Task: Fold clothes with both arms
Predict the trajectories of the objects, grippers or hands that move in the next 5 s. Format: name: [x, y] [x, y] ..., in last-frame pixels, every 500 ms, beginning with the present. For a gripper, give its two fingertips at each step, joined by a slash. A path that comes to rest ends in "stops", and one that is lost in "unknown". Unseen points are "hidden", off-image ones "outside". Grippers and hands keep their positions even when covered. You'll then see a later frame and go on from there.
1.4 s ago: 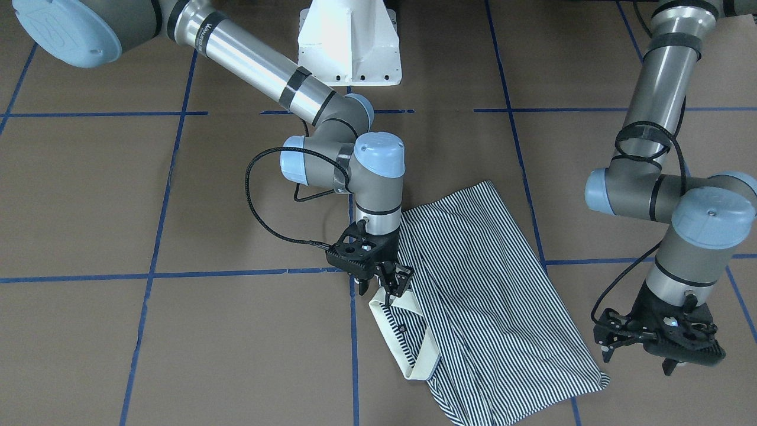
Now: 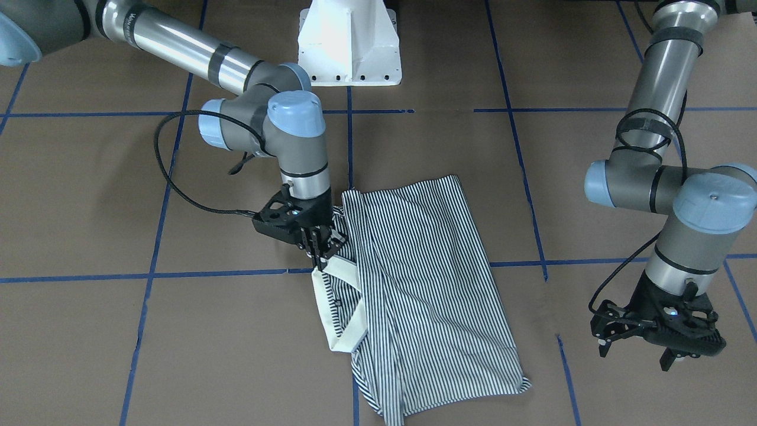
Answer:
striped shirt with white collar: [414, 301] [394, 288] [373, 275] [356, 264] stops
robot's left gripper: [661, 369]/[604, 355] [656, 368]/[599, 353] [656, 365]/[598, 351] [655, 364]/[598, 350] [651, 360]/[594, 346] [648, 355]/[593, 340] [648, 353]/[593, 337] [648, 351]/[593, 336] [647, 349]/[592, 334] [647, 346]/[592, 331] [644, 343]/[590, 329]
robot's right gripper: [325, 270]/[323, 269] [278, 228]/[276, 227] [266, 222]/[263, 221] [262, 207]/[234, 204] [303, 165]/[262, 162] [320, 154]/[286, 157] [332, 157]/[307, 160] [326, 158]/[308, 160] [319, 159]/[310, 161] [309, 160]/[308, 160] [281, 156]/[281, 156]

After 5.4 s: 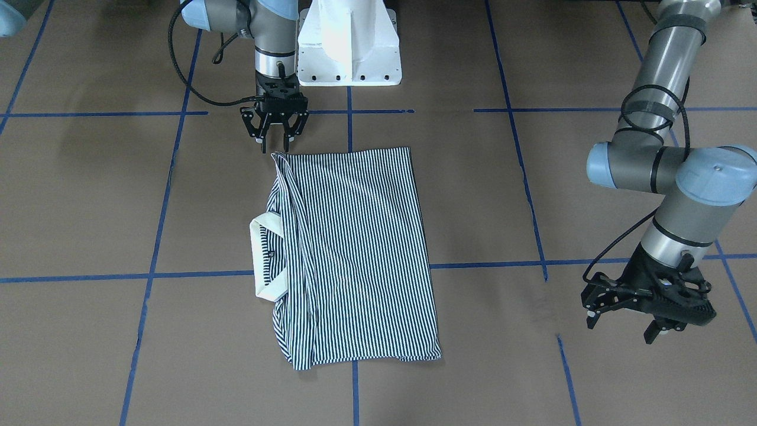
robot's left gripper: [645, 342]/[591, 327] [644, 341]/[590, 326] [638, 336]/[585, 321] [635, 335]/[583, 320] [634, 335]/[582, 319] [634, 335]/[582, 319] [633, 334]/[581, 319] stops
robot's right gripper: [284, 152]/[267, 153] [299, 158]/[259, 160] [309, 176]/[269, 177] [302, 178]/[262, 179] [287, 184]/[247, 185] [260, 194]/[219, 194] [263, 196]/[220, 197] [308, 206]/[265, 208] [314, 220]/[273, 222] [298, 225]/[257, 227] [256, 244]/[212, 248]

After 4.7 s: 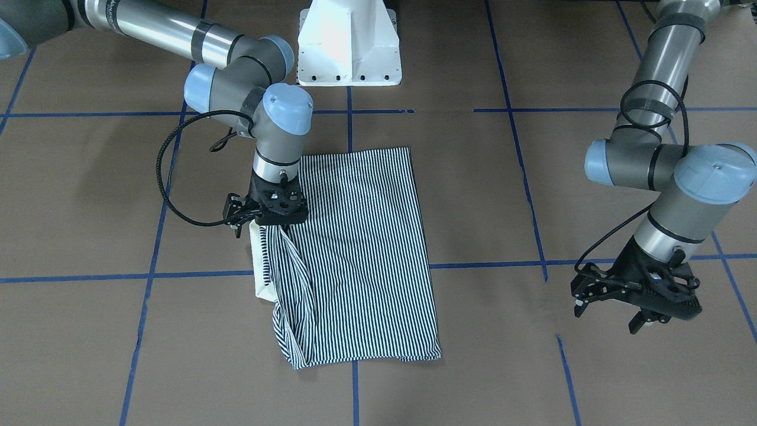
striped shirt with white collar: [351, 259] [345, 260] [338, 260] stops
robot's left gripper: [629, 331]/[578, 315] [628, 331]/[577, 315] [626, 331]/[575, 314] [621, 331]/[569, 312] [614, 328]/[561, 308] [612, 326]/[559, 306] [609, 324]/[556, 303] [606, 322]/[552, 300] [564, 295]/[516, 275] [480, 226]/[441, 211] [411, 166]/[380, 162]
robot's right gripper: [284, 232]/[242, 235] [237, 251]/[191, 256] [234, 256]/[185, 261] [283, 273]/[234, 278] [295, 289]/[247, 294] [302, 299]/[255, 303] [289, 307]/[242, 310] [245, 333]/[195, 338] [239, 325]/[185, 331] [235, 252]/[187, 256] [221, 197]/[188, 197]

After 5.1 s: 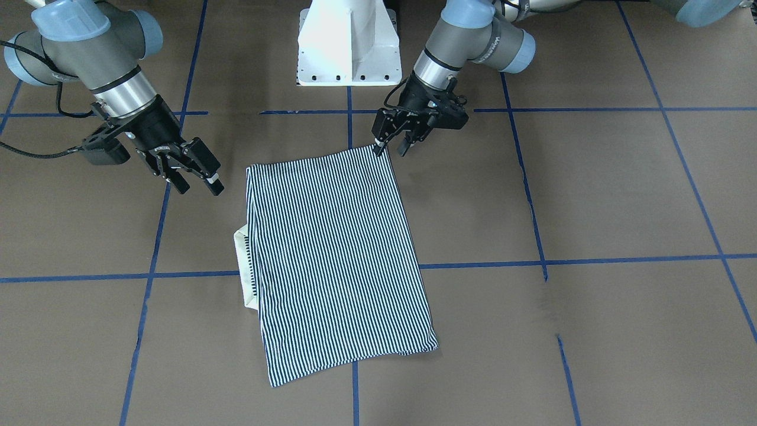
robot's left gripper: [402, 155]/[374, 154] [387, 142]/[372, 144] [387, 143]/[374, 145] [388, 145]/[374, 148] [387, 148]/[373, 150] [385, 150]/[374, 152] [379, 152]/[379, 152] [378, 151]/[377, 151] [374, 149]/[374, 149] stops
robot's right gripper: [220, 194]/[189, 193] [221, 192]/[190, 190] [221, 192]/[190, 191] [221, 192]/[190, 190] [220, 192]/[189, 190] [219, 192]/[188, 190] [221, 191]/[191, 189] [257, 180]/[232, 172] [287, 167]/[263, 156] [289, 182]/[266, 170] [283, 190]/[261, 178]

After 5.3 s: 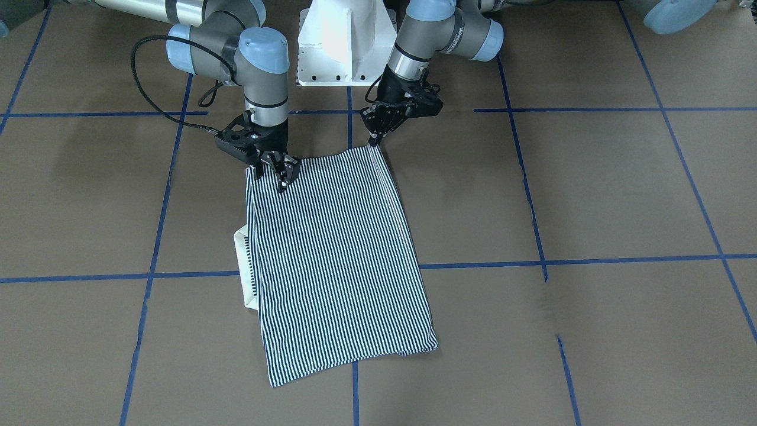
striped shirt with white collar: [334, 263] [334, 263] [334, 263] [335, 250] [340, 222] [345, 193] [348, 195] [350, 211] [350, 216] stops
robot's left gripper: [372, 147]/[372, 147] [372, 147]/[371, 147] [371, 145]/[371, 145] [368, 118]/[367, 118] [378, 65]/[377, 65] [393, 79]/[392, 79] [406, 137]/[406, 137] [410, 180]/[409, 181] [414, 215]/[413, 215] [419, 242]/[419, 243] [439, 247]/[420, 248]
robot's right gripper: [283, 191]/[262, 179] [281, 189]/[269, 182] [280, 186]/[279, 185] [288, 168]/[287, 167] [294, 102]/[293, 101] [298, 103]/[297, 102] [304, 148]/[303, 147] [313, 206]/[312, 206] [309, 240]/[307, 239] [305, 250]/[303, 250] [311, 253]/[302, 248]

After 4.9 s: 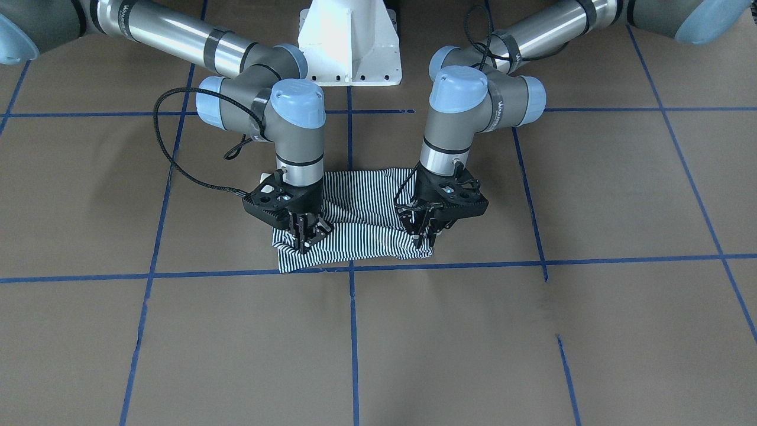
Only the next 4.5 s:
robot's left gripper: [425, 246]/[421, 246] [484, 249]/[442, 244] [496, 249]/[452, 242] [495, 247]/[450, 240] [493, 245]/[449, 238] [491, 243]/[447, 236] [473, 238]/[430, 234] [445, 241]/[403, 242] [459, 249]/[418, 252] [479, 258]/[438, 259]
robot's right gripper: [306, 252]/[303, 250] [331, 247]/[302, 237] [352, 217]/[309, 212] [345, 212]/[304, 211] [333, 236]/[291, 234] [309, 290]/[264, 287] [310, 308]/[259, 306] [304, 301]/[252, 299] [297, 298]/[246, 297] [292, 297]/[241, 297]

